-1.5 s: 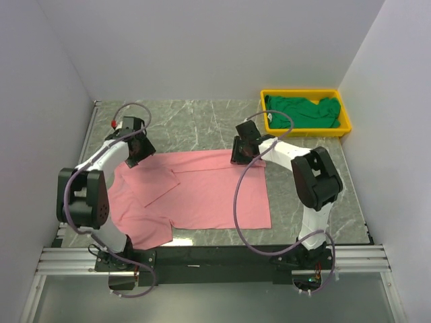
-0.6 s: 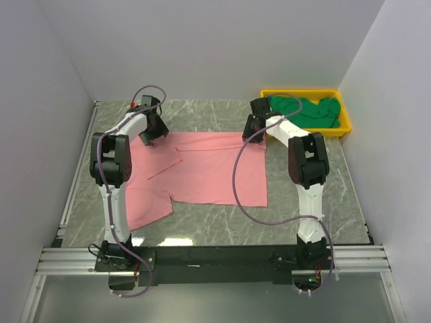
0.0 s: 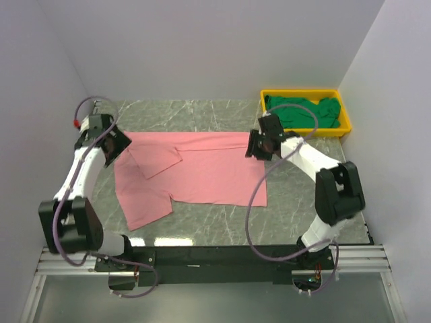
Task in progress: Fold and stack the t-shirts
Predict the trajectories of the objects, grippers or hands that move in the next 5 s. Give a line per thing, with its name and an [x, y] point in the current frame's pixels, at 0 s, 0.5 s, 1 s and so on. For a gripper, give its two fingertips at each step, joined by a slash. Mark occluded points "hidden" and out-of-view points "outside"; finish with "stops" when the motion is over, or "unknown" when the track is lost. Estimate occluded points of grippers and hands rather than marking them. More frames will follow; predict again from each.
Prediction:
robot's left gripper: [113, 160]/[127, 145] [112, 196]/[124, 183] [112, 199]/[122, 189] [111, 199]/[121, 189] [110, 193]/[119, 183] [114, 195]/[120, 189] [116, 193]/[116, 192] stops
robot's right gripper: [247, 156]/[257, 158] [254, 183]/[265, 184] [252, 186]/[262, 188] [247, 195]/[255, 195] [251, 197]/[258, 197] [252, 197]/[260, 198] [257, 197]/[266, 198] [267, 202]/[277, 205] [266, 203]/[274, 206] [263, 204]/[271, 206] [264, 204]/[268, 205]

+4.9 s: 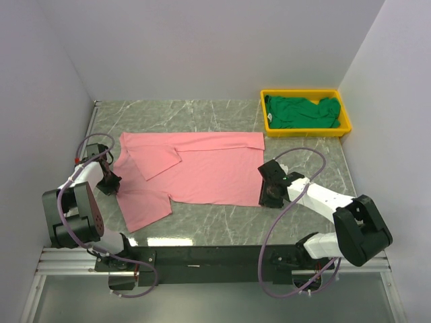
pink t-shirt: [187, 174] [187, 172] [187, 171] [187, 169] [187, 166] stops
robot's left gripper: [116, 192]/[116, 192] [115, 192]/[115, 192] [114, 184]/[114, 184] [117, 178]/[117, 178] [117, 172]/[117, 172] [118, 174]/[118, 174] [118, 171]/[118, 171] [118, 168]/[118, 168] [109, 174]/[121, 160] [126, 189]/[139, 177] [142, 200]/[150, 194]
robot's right gripper: [262, 204]/[269, 206] [267, 206]/[267, 206] [270, 185]/[270, 185] [269, 174]/[269, 174] [269, 168]/[269, 168] [268, 164]/[268, 164] [268, 163]/[268, 163] [267, 162]/[267, 162] [265, 158]/[272, 160] [255, 167]/[267, 169] [255, 179]/[268, 181]

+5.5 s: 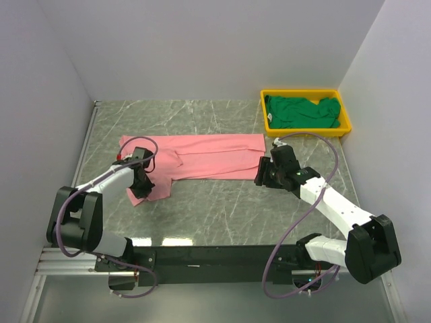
robot's left gripper: [146, 195]/[146, 195] [147, 161]/[147, 161] [151, 141]/[151, 141] [150, 143]/[150, 143] [147, 143]/[153, 141] [117, 157]/[130, 146] [118, 173]/[123, 169] [113, 177]/[119, 171] [115, 173]/[127, 158] [149, 163]/[156, 155] [155, 162]/[158, 159]
robot's right gripper: [256, 181]/[268, 182] [256, 180]/[268, 182] [258, 181]/[270, 182] [257, 183]/[268, 183] [251, 181]/[261, 181] [250, 175]/[260, 176] [251, 173]/[257, 174] [253, 175]/[259, 176] [255, 172]/[267, 174] [257, 176]/[269, 179] [257, 180]/[269, 182]

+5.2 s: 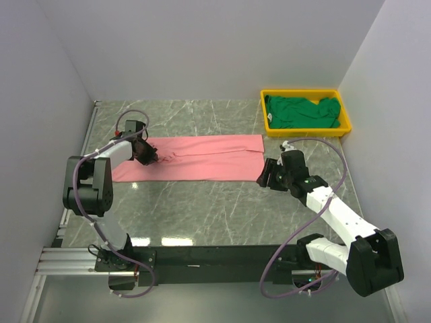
robot's left gripper: [157, 160]/[157, 160] [164, 160]/[164, 160] [160, 174]/[168, 164] [128, 160]/[139, 148] [126, 151]/[138, 142] [131, 151]/[143, 144] [132, 151]/[144, 143] [115, 157]/[123, 150] [132, 158]/[133, 156] [128, 156]/[130, 155] [127, 157]/[129, 155]
robot's right gripper: [257, 181]/[269, 183] [256, 181]/[268, 183] [254, 184]/[265, 186] [252, 184]/[262, 186] [251, 185]/[261, 187] [251, 188]/[262, 189] [251, 188]/[262, 190] [250, 188]/[259, 189] [204, 170]/[208, 170] [166, 165]/[168, 166] [160, 161]/[163, 162]

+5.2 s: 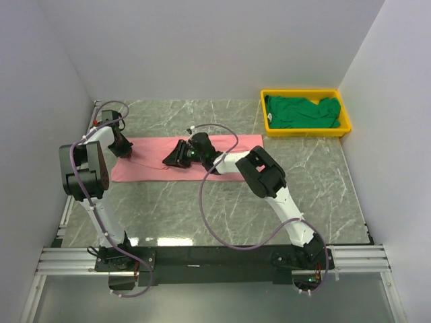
pink t-shirt: [189, 159] [189, 159] [189, 159] [189, 162] [185, 176] [190, 178] [192, 177] [192, 176] [192, 168] [190, 163] [189, 162]
robot's left gripper: [127, 157]/[129, 156] [119, 152]/[123, 148] [141, 150]/[147, 146] [147, 157]/[152, 154] [147, 145]/[157, 142] [160, 135]/[172, 134] [148, 125]/[162, 120] [161, 148]/[174, 143] [167, 139]/[180, 135] [171, 132]/[186, 129] [150, 149]/[166, 143]
robot's right gripper: [164, 162]/[167, 164] [189, 153]/[193, 154] [237, 166]/[242, 166] [238, 175]/[243, 174] [208, 226]/[213, 222] [185, 238]/[190, 232] [217, 207]/[226, 202] [220, 212]/[229, 207] [210, 217]/[219, 212] [197, 214]/[207, 209] [228, 207]/[237, 205]

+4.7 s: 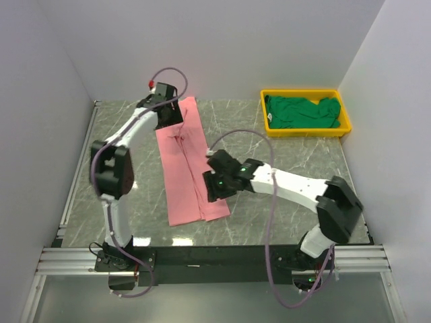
pink t-shirt: [189, 162] [189, 162] [189, 162] [189, 162] [189, 162] [191, 168] [191, 172] [188, 159] [187, 157] stops
robot's left gripper: [163, 127]/[178, 123] [149, 191]/[164, 185] [155, 209]/[169, 203] [162, 220]/[173, 216] [166, 225]/[173, 222] [174, 228]/[174, 228] [178, 230]/[178, 230] [169, 179]/[169, 179] [165, 169]/[165, 169] [162, 163]/[162, 163] [159, 165]/[163, 163]
robot's right gripper: [209, 200]/[220, 197] [225, 208]/[234, 207] [223, 211]/[229, 211] [226, 214]/[226, 214] [225, 215]/[225, 215] [226, 218]/[226, 218] [231, 218]/[231, 218] [211, 172]/[211, 172] [211, 157]/[211, 157] [208, 152]/[208, 152] [209, 155]/[211, 155]

